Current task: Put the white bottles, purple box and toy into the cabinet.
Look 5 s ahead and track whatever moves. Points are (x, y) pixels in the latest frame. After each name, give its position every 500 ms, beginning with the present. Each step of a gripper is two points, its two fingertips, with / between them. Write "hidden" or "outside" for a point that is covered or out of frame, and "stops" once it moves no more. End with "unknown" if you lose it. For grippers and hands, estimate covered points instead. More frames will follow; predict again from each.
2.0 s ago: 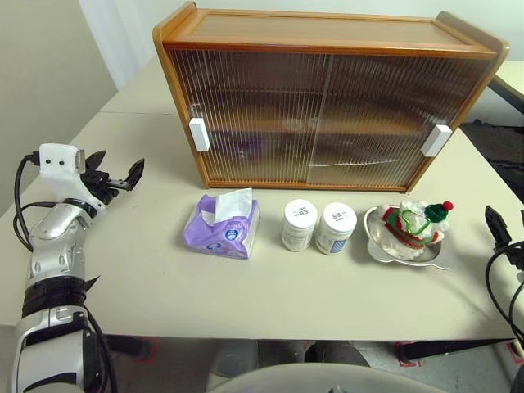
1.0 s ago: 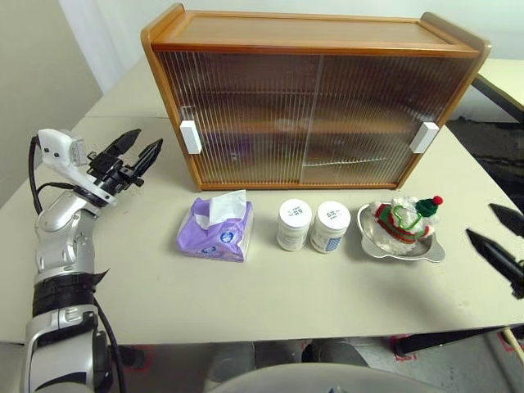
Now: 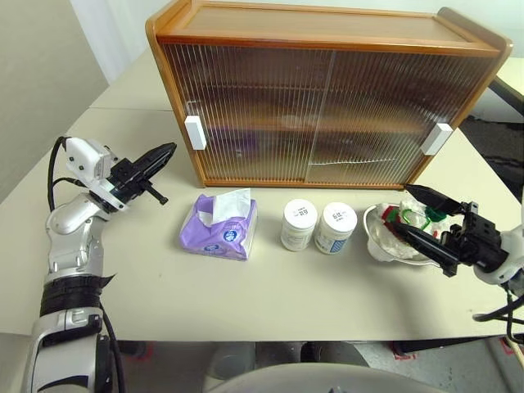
ribbed glass sliding door: (254, 115) (255, 115) (267, 115) (266, 115) (264, 115) (263, 115) (277, 115) (308, 115) (314, 115) (318, 115) (320, 115)
left gripper: (174, 142)/(176, 145) (187, 140)/(189, 142) (209, 137)/(211, 139) (196, 134)/(199, 136) (184, 131)/(187, 133) (196, 131)/(198, 133) (209, 129)/(211, 132) (240, 127)/(242, 130) (245, 126)/(248, 130) (248, 126)/(250, 129) (250, 129)/(252, 131)
right gripper: (391, 223)/(404, 186) (386, 216)/(402, 182) (379, 214)/(395, 180) (375, 209)/(393, 175) (372, 204)/(391, 170) (368, 209)/(386, 174) (377, 217)/(393, 183) (380, 220)/(396, 187) (379, 218)/(397, 185) (377, 216)/(398, 182) (375, 214)/(397, 180)

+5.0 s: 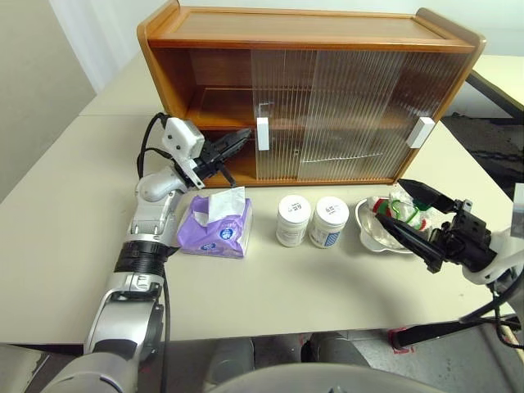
ribbed glass sliding door: (320, 115) (332, 115) (355, 115) (350, 114) (360, 115) (359, 115) (359, 115) (359, 115) (363, 118) (365, 119) (369, 120)
purple tissue pack: (215, 225) (215, 225) (212, 227) (206, 230) (213, 227) (213, 226) (215, 235) (236, 210) (238, 171) (242, 142) (251, 105)
left gripper: (250, 129)/(252, 131) (265, 129)/(268, 131) (285, 126)/(287, 129) (255, 119)/(262, 129) (193, 169)/(206, 194) (187, 201)/(202, 220) (197, 219)/(201, 223) (210, 197)/(212, 201) (205, 167)/(206, 172) (211, 141)/(213, 145) (220, 109)/(222, 113)
right gripper: (375, 214)/(397, 180) (376, 215)/(398, 182) (386, 224)/(407, 190) (390, 227)/(408, 189) (378, 217)/(399, 182) (374, 214)/(397, 180) (374, 215)/(395, 183) (376, 226)/(394, 188) (380, 238)/(394, 194) (379, 242)/(393, 200) (380, 241)/(392, 200)

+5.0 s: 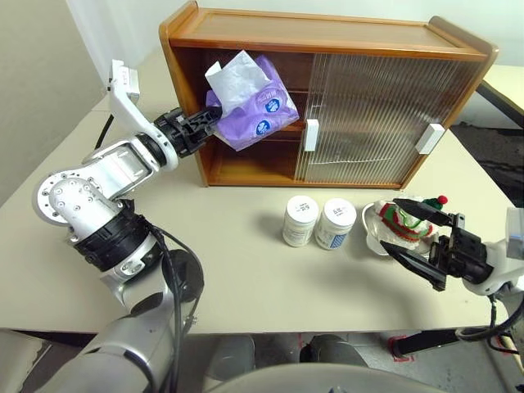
purple tissue pack: (251, 105) (255, 86) (245, 79) (261, 93) (261, 93) (259, 92) (254, 89) (250, 86) (242, 84) (238, 84) (236, 85)
left gripper: (220, 109)/(222, 113) (229, 93)/(232, 97) (227, 81)/(231, 84) (227, 63)/(248, 63) (226, 101)/(243, 109) (231, 118)/(238, 126) (242, 109)/(247, 114) (253, 100)/(257, 102) (246, 116)/(255, 130) (240, 137)/(254, 168) (251, 177)/(258, 215)
right gripper: (380, 241)/(392, 200) (379, 245)/(391, 203) (376, 242)/(389, 202) (368, 238)/(386, 197) (367, 235)/(383, 194) (367, 236)/(382, 195) (365, 232)/(382, 192) (363, 228)/(382, 188) (364, 234)/(380, 191) (365, 242)/(378, 195) (363, 239)/(374, 191)

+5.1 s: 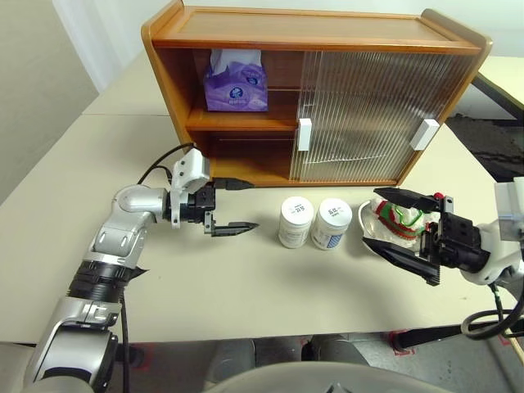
white bottle: (296, 223) (294, 223) (294, 223) (294, 223) (290, 217) (260, 185) (251, 160) (250, 153) (244, 153) stops
left gripper: (255, 186)/(260, 225) (273, 210)/(274, 249) (283, 215)/(286, 253) (291, 215)/(295, 250) (286, 213)/(292, 239) (257, 186)/(268, 206) (241, 163)/(262, 178) (238, 157)/(262, 167) (231, 157)/(255, 165) (231, 156)/(256, 163) (230, 155)/(260, 162)
right gripper: (362, 238)/(373, 190) (359, 242)/(371, 193) (362, 248)/(373, 199) (367, 253)/(379, 205) (368, 238)/(382, 197) (359, 229)/(375, 188) (355, 227)/(372, 186) stops

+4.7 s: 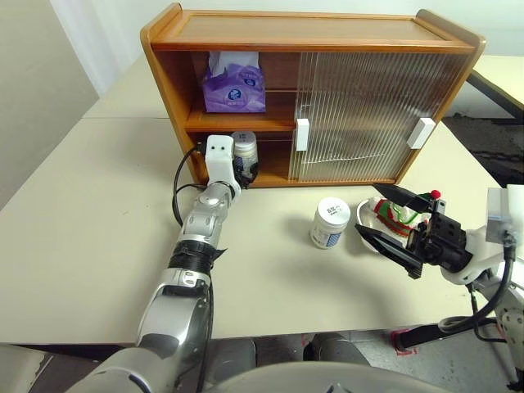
white bottle: (245, 151) (245, 151) (246, 151) (247, 151) (248, 151) (248, 151) (253, 151) (263, 150) (273, 149) (279, 148) (278, 149)
left gripper: (232, 156)/(258, 163) (228, 155)/(261, 162) (229, 155)/(252, 160) (229, 155)/(242, 157) (230, 153)/(234, 154) (231, 150)/(235, 151) (237, 150)/(241, 151) (247, 148)/(251, 149) (257, 146)/(261, 147) (262, 146)/(266, 147) (259, 160)/(264, 169)
right gripper: (355, 224)/(373, 184) (355, 222)/(372, 182) (354, 223)/(371, 182) (353, 224)/(371, 183) (353, 225)/(370, 184) (354, 228)/(371, 187) (355, 229)/(371, 188) (355, 229)/(372, 188) (356, 232)/(373, 192) (357, 235)/(374, 194) (359, 236)/(377, 195)

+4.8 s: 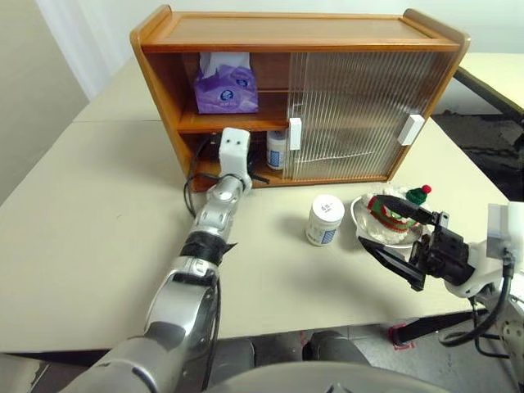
white bottle: (324, 220) (327, 221) (328, 221) (327, 219) (331, 219) (343, 220) (331, 223) (334, 222) (335, 220) (335, 220) (327, 212)
left gripper: (253, 147)/(258, 149) (268, 179)/(272, 199) (286, 206)/(289, 241) (310, 211)/(314, 248) (320, 214)/(324, 245) (317, 226)/(319, 234) (307, 224)/(310, 237) (310, 216)/(315, 246) (320, 213)/(327, 246) (332, 211)/(342, 245) (327, 207)/(339, 232)
right gripper: (358, 237)/(376, 196) (360, 236)/(378, 195) (362, 235)/(380, 195) (366, 239)/(385, 200) (368, 244)/(386, 204) stops

